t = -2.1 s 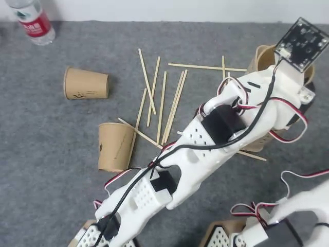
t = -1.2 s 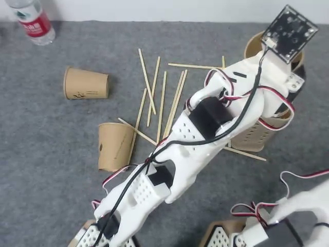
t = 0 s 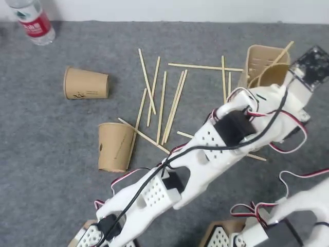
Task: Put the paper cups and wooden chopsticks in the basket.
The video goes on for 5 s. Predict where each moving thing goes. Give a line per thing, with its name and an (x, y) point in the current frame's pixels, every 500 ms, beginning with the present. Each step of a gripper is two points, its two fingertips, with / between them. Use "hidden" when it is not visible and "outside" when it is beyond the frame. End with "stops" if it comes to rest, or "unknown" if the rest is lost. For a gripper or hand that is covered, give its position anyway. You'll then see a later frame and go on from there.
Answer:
brown paper cup: (273, 91) hidden (266, 98) stops
brown paper cup: (115, 147) (115, 147) hidden (115, 147) (115, 147) (115, 147) (107, 147) (97, 148) (91, 148) stops
wooden chopstick: (222, 146) (222, 146) (222, 146) (222, 146) (222, 146) (222, 146) (222, 146) (222, 146) (221, 147) (220, 151) (218, 154)
left gripper: (282, 97)/(292, 107) (244, 76)/(278, 87) (141, 42)/(184, 36) (105, 60)/(141, 57) (100, 89)/(138, 87) (97, 130)/(133, 124) (95, 140)/(125, 133) (92, 143)/(117, 136) (91, 144)/(112, 137) stops
right gripper: outside outside outside (296, 88)/(310, 88) (275, 95)/(289, 96) (268, 99)/(282, 100) (242, 107)/(256, 105) (212, 116)/(226, 109) (195, 126)/(208, 117) (198, 137)/(208, 129) (200, 147)/(207, 141)

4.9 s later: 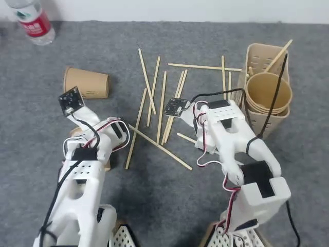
wooden chopstick: (218, 153) (209, 133) (198, 102) hidden hidden (257, 71) (259, 69) (263, 69) (267, 69) (263, 69) (262, 69)
right gripper: (200, 146)/(209, 139) (196, 127)/(200, 123) (213, 60)/(219, 57) (252, 10)/(259, 10) (261, 25)/(268, 24) (257, 46)/(265, 43) (232, 77)/(244, 72) (213, 101)/(229, 95) (217, 97)/(234, 90) (215, 71)/(234, 63) (259, 72)/(277, 69)

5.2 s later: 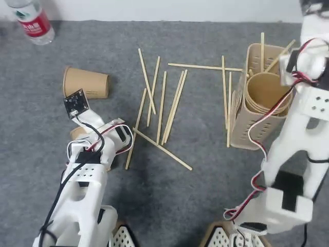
brown paper cup: (266, 96) (277, 94) (287, 92) (298, 93) (303, 91) stops
beige plastic basket: (260, 97) (269, 95) (277, 93) (288, 92) (294, 92) stops
wooden chopstick: (262, 69) (272, 67) (282, 66) (293, 65) hidden (304, 65) stops
wooden chopstick: (225, 93) (225, 93) (225, 93) (225, 93) (225, 93) (225, 93) (225, 93) (222, 88) (219, 83) (216, 76) (216, 68)
wooden chopstick: (229, 110) (230, 110) (232, 110) (232, 110) (232, 110) (232, 110) (232, 110) (230, 107) (228, 102) (226, 98) (226, 93)
right gripper: (289, 79)/(306, 80) (290, 86)/(307, 88) (292, 93)/(307, 96) (301, 94)/(316, 97) (299, 76)/(316, 79) (239, 81)/(256, 77) (224, 98)/(239, 92) (223, 99)/(235, 94) (222, 94)/(230, 91) (221, 90)/(226, 88) (222, 83)/(226, 81)

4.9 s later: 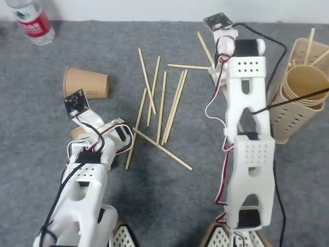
wooden chopstick: (304, 65) (304, 65) (304, 65) hidden hidden (303, 64) (297, 63) stops
wooden chopstick: (215, 68) (220, 64) (251, 44) (312, 35) hidden (313, 54) (304, 65) stops
wooden chopstick: (226, 93) (230, 94) hidden hidden hidden (312, 62) (310, 65) (307, 64) stops
left gripper: (95, 145)/(114, 137) (95, 145)/(114, 137) (95, 145)/(114, 137) (95, 145)/(114, 137) (95, 145)/(114, 137) (95, 145)/(114, 137) (95, 145)/(114, 137) (95, 145)/(114, 137) (95, 145)/(114, 137) (93, 142)/(113, 134) (63, 117)/(87, 105)
right gripper: (221, 84)/(225, 82) (224, 80)/(229, 78) (246, 38)/(253, 37) (308, 7)/(315, 8) (325, 16)/(327, 18) (315, 35)/(323, 37) (307, 38)/(322, 43) (256, 55)/(287, 50) (211, 109)/(238, 99) (198, 123)/(219, 114) (199, 123)/(220, 114)

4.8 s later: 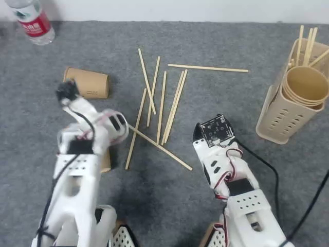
brown paper cup: (86, 84) (86, 84) (86, 84) (89, 82) (98, 79) (109, 80) (123, 79) (137, 78) (146, 77) (138, 77) (129, 81)
wooden chopstick: (147, 81) (147, 81) (147, 81) (147, 81) (147, 81) (147, 81) (150, 81) (153, 80) stops
left gripper: (90, 134)/(113, 125) (22, 93)/(48, 75) (19, 91)/(46, 79) (24, 87)/(50, 79) (42, 81)/(68, 73) (66, 78)/(90, 69) (90, 76)/(112, 69) (115, 74)/(135, 70) (131, 72)/(147, 69) (129, 64)/(155, 61) (111, 60)/(143, 56)

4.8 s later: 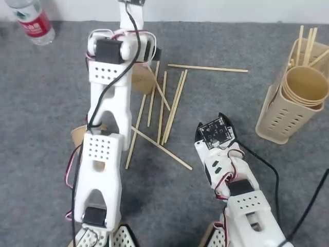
brown paper cup: (134, 77) (121, 87) (118, 89) (119, 88) (123, 86) (134, 85) (140, 87) (142, 86) (147, 79) (159, 76) (191, 45)
left gripper: (129, 59)/(160, 56) (86, 61)/(116, 56) (83, 68)/(112, 63) (89, 76)/(118, 71) (102, 79)/(124, 73) (126, 78)/(137, 75) (145, 81)/(154, 82) (147, 79)/(156, 80) (147, 69)/(157, 70) (160, 64)/(171, 65) (191, 42)/(207, 47)

